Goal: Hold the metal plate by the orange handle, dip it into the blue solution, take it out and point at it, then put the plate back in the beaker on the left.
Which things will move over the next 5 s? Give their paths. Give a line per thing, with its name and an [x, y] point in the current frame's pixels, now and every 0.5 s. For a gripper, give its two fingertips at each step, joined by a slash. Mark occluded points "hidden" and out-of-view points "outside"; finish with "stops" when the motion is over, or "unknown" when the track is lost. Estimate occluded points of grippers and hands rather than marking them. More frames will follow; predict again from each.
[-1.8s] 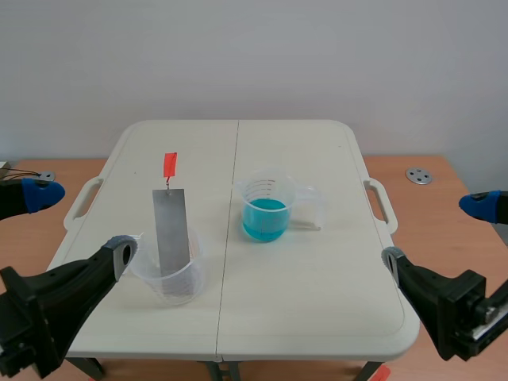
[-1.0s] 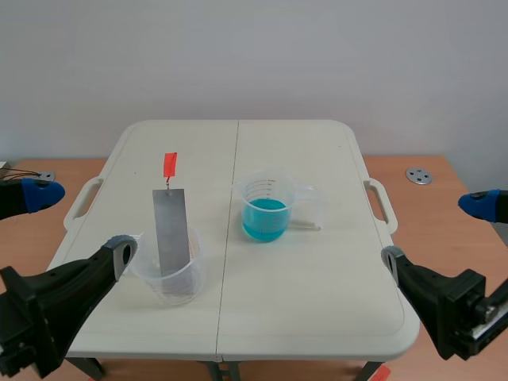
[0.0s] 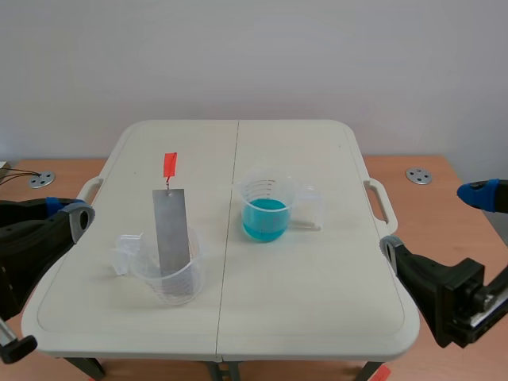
robot's left gripper: [85, 213]/[85, 213] [31, 318]/[31, 318] outside outside outside outside outside stops
robot's right gripper: [399, 239]/[470, 196] [392, 218]/[464, 175] [336, 199]/[400, 162] [294, 148]/[355, 129] [235, 144]/[293, 133] [198, 154]/[253, 149] [159, 157]/[214, 156] [134, 159]/[191, 164] [133, 165]/[180, 169] [147, 159]/[175, 163] [158, 161]/[165, 162]

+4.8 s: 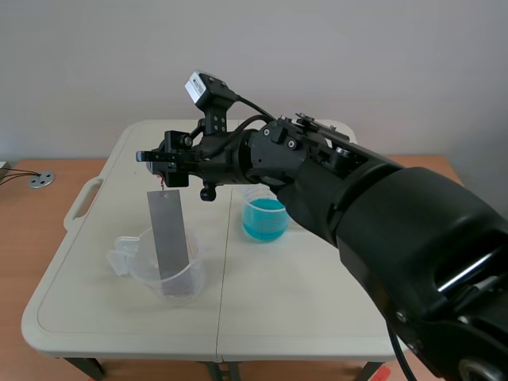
metal plate with orange handle: [169, 233] [161, 230] [152, 226] [143, 220] [134, 203] [144, 183] [174, 149] [228, 124] [257, 96] [266, 90] [274, 84]
robot's left gripper: outside outside outside outside outside outside outside outside outside outside [57, 210]/[57, 210]
robot's right gripper: [155, 160]/[168, 162] [158, 162]/[159, 162] [135, 163]/[136, 163] [110, 168]/[112, 167] [100, 142]/[101, 141] [107, 105]/[109, 104] [146, 62]/[148, 61] [219, 44]/[221, 43] outside outside outside

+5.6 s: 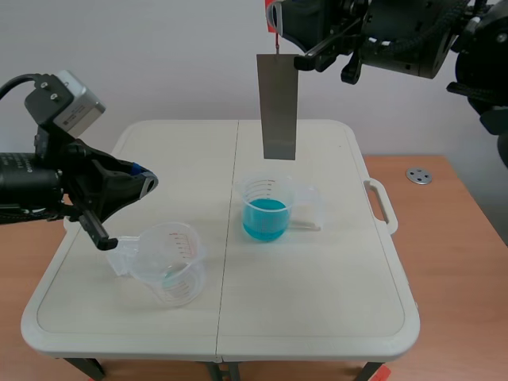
metal plate with orange handle: [278, 94] [272, 96] [272, 96] [272, 96] [273, 96] [273, 96] [271, 95] [268, 107] [263, 133] [260, 159] [263, 180]
robot's left gripper: [151, 180]/[151, 180] [185, 168]/[185, 168] [205, 161]/[205, 161] [222, 163]/[222, 163] [220, 160]/[220, 160] [109, 150]/[109, 150] outside outside outside outside outside
robot's right gripper: [279, 11]/[280, 11] [275, 13]/[276, 13] [275, 13]/[276, 13] [275, 13]/[276, 13] [275, 13]/[276, 13] [275, 13]/[276, 13] [271, 12]/[272, 12] [268, 29]/[270, 29] [268, 60]/[270, 60] [261, 100]/[262, 100] [266, 127]/[267, 126]

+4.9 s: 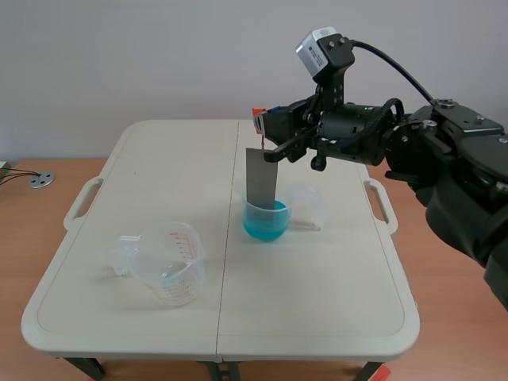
metal plate with orange handle: [261, 178] [269, 188] [269, 188] [269, 188] [269, 188] [269, 188] [268, 183] [268, 171] [269, 139] [264, 105] [260, 91]
robot's right gripper: [263, 120]/[264, 119] [269, 133]/[270, 133] [269, 133]/[270, 133] [269, 133]/[270, 133] [269, 133]/[270, 133] [269, 133]/[270, 132] [268, 130]/[269, 130] [266, 113]/[268, 112] [268, 75]/[269, 75] [260, 35]/[261, 35] [265, 5]/[267, 4]

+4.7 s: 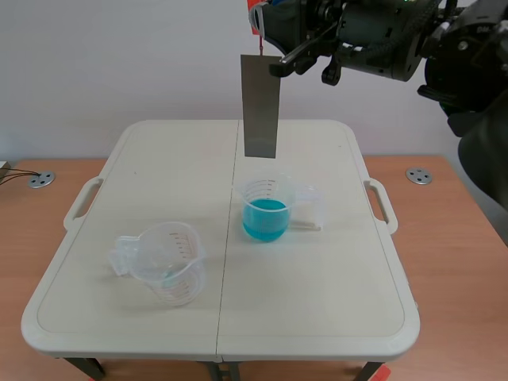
metal plate with orange handle: [260, 93] [260, 90] [262, 90] [263, 90] [263, 90] [264, 90] [264, 90] [264, 90] [264, 90] [258, 89] [236, 96]
robot's left gripper: outside outside [37, 174]/[37, 174] [149, 160]/[149, 160] [212, 165]/[212, 165] [219, 157]/[219, 157] [217, 156]/[217, 156] [72, 163]/[72, 163] outside outside outside
robot's right gripper: [261, 14]/[263, 13] [264, 6]/[265, 5] [264, 6]/[265, 6] [264, 6]/[265, 6] [264, 6]/[265, 6] [264, 6]/[265, 6] [264, 6]/[265, 6] [264, 6]/[265, 6] [264, 6]/[265, 6] [263, 3]/[264, 3] [237, 4]/[238, 4]

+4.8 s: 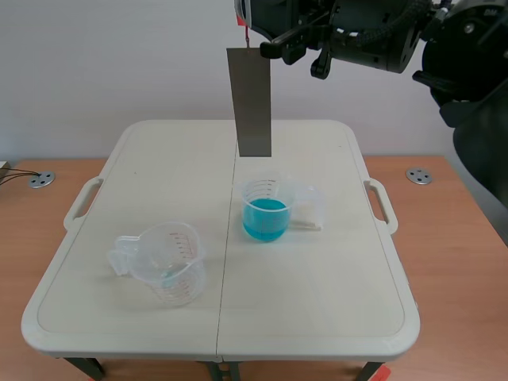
metal plate with orange handle: [251, 89] [214, 107] [176, 124] [148, 145] [135, 172] [126, 193] [139, 194] [146, 206] [151, 219] [153, 232] [155, 244]
robot's right gripper: [249, 4]/[250, 3] [202, 13]/[204, 13] [149, 31]/[150, 30] [124, 68]/[126, 67] [92, 82]/[94, 81] [96, 113]/[98, 113] [108, 115]/[110, 114] [119, 131]/[121, 131] [134, 159]/[136, 159] [139, 191]/[140, 190] [139, 191]/[141, 190]

